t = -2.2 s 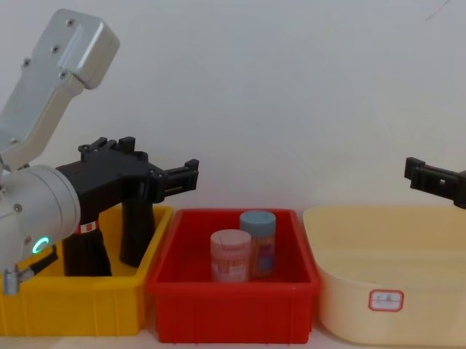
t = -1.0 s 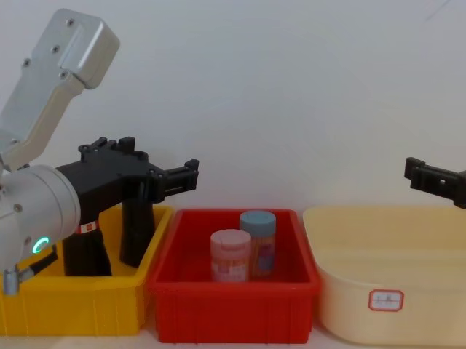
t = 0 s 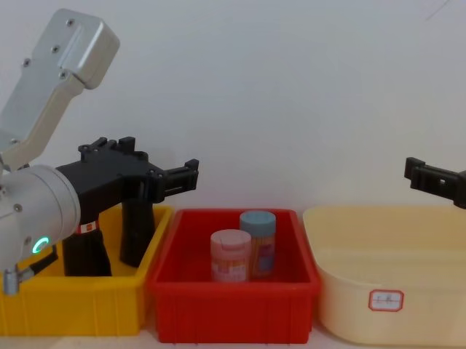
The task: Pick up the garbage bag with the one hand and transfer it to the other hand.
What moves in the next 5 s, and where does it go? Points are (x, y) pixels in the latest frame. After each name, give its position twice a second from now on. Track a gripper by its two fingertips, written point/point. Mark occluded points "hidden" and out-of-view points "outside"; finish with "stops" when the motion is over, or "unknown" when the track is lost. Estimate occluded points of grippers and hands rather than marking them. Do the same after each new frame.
robot's left gripper: (133, 143)/(193, 168) (135, 143)/(194, 168) (134, 155)/(189, 184) (120, 157)/(173, 187) (86, 153)/(139, 180) (42, 153)/(96, 178) (18, 167)/(72, 188) (19, 172)/(72, 192) (35, 176)/(85, 194) (55, 178)/(103, 198) (72, 185)/(115, 203)

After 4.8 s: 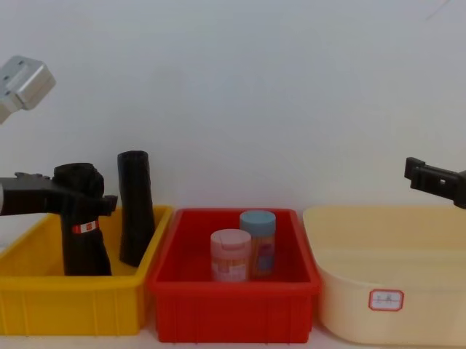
black garbage bag roll with red label: (83, 225) (87, 226) (92, 221) (108, 182) (123, 143) (162, 96) (215, 74) (262, 71) (286, 66) (291, 65) (295, 63)
robot's left gripper: (65, 183)/(112, 202) (80, 188)/(113, 202) (88, 192)/(108, 200) (99, 177)/(116, 184) (120, 107)/(137, 115) (151, 38)/(168, 45) (217, 32)/(234, 36) (266, 25)/(284, 27) (286, 18)/(304, 20) (293, 16)/(311, 18) (294, 15)/(313, 17)
robot's right gripper: (407, 164)/outside (407, 164)/outside (407, 164)/outside (407, 164)/outside (407, 164)/outside (407, 164)/outside (407, 164)/outside (407, 164)/outside (406, 163)/outside (391, 158)/(451, 145) (365, 130)/(418, 112)

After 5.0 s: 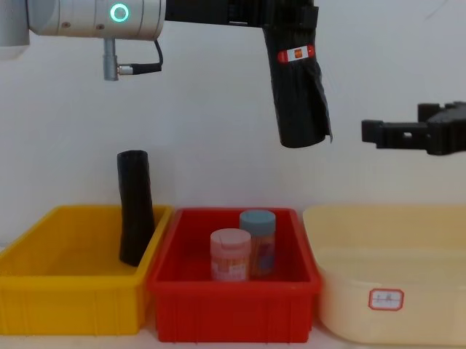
black garbage bag roll with red label: (296, 63) (296, 63) (296, 63) (293, 63) (288, 64) (286, 64) (283, 64) (280, 64) (284, 66) (300, 72) (323, 79)
robot's left gripper: (295, 15)/(313, 17) (295, 15)/(314, 17) (295, 15)/(314, 17) (295, 15)/(314, 17) (295, 15)/(314, 17) (295, 15)/(314, 17) (295, 15)/(314, 17) (295, 15)/(314, 17) (291, 14)/(320, 17) (281, 13)/(330, 18) (282, 10)/(329, 13)
robot's right gripper: (362, 127)/(415, 109) (332, 105)/(382, 87) (290, 89)/(339, 73) (257, 74)/(306, 61) (244, 75)/(293, 64) (238, 89)/(286, 78) (239, 91)/(278, 82) (243, 91)/(272, 84) (243, 89)/(271, 83) (257, 87)/(286, 81) (290, 85)/(319, 79)

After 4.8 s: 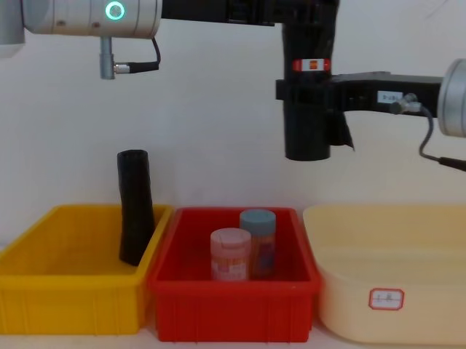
black garbage bag roll with red label: (309, 76) (344, 84) (379, 93) (438, 137) (458, 213) (464, 242) stops
robot's left gripper: (281, 12)/(330, 16) (278, 9)/(324, 11) (247, 13)/(294, 16) (201, 23)/(249, 31) (153, 35)/(204, 47) (131, 40)/(183, 54) (125, 41)/(177, 56) (123, 42)/(175, 56) (121, 44)/(173, 58) (95, 84)/(147, 98) (57, 120)/(111, 135)
robot's right gripper: (279, 85)/(307, 79) (306, 84)/(336, 79) (347, 102)/(378, 95) (407, 144)/(439, 137) (434, 175)/outside (437, 186)/outside (440, 185)/outside (415, 136)/outside (360, 126)/(412, 114) (301, 148)/(348, 134) (267, 158)/(313, 143)

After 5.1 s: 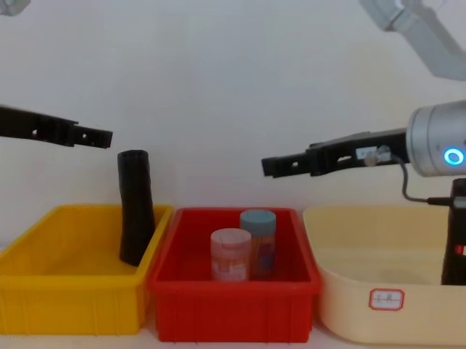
pink-lidded toothpick jar: (231, 261) (231, 261) (231, 261) (231, 261) (231, 261) (231, 261) (231, 261) (230, 261) (229, 261) (233, 245) (241, 216)
robot's left gripper: (53, 124)/(107, 139) (44, 132)/(97, 148) (41, 135)/(95, 151) stops
robot's right gripper: (262, 165)/(307, 149) (238, 206)/(281, 188) (220, 233)/(261, 212) (215, 239)/(253, 216) (212, 250)/(247, 226) (210, 250)/(243, 227) (204, 252)/(237, 230) (200, 259)/(234, 238) (204, 258)/(226, 244) (204, 254)/(226, 240) (216, 206)/(239, 196)

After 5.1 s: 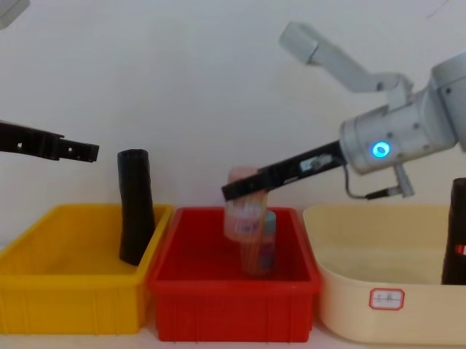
pink-lidded toothpick jar: (246, 204) (282, 145) (332, 128) (359, 166) (385, 207) (411, 247) (421, 262) stops
robot's left gripper: (40, 136)/(94, 152) (40, 136)/(94, 152) (40, 136)/(94, 152) (40, 136)/(94, 152) (40, 136)/(94, 152) (40, 136)/(94, 152) (44, 132)/(97, 149) (77, 102)/(127, 118) (123, 83)/(169, 96) (165, 89)/(209, 100) (179, 92)/(223, 102)
robot's right gripper: (222, 193)/(246, 183) (260, 125)/(284, 119) (311, 107)/(336, 101) (339, 156)/(363, 148) (336, 188)/(359, 178) (328, 201)/(362, 185) (328, 200)/(362, 184) (334, 162)/(372, 145) (349, 125)/(396, 103) (352, 112)/(405, 90) (353, 108)/(409, 86)

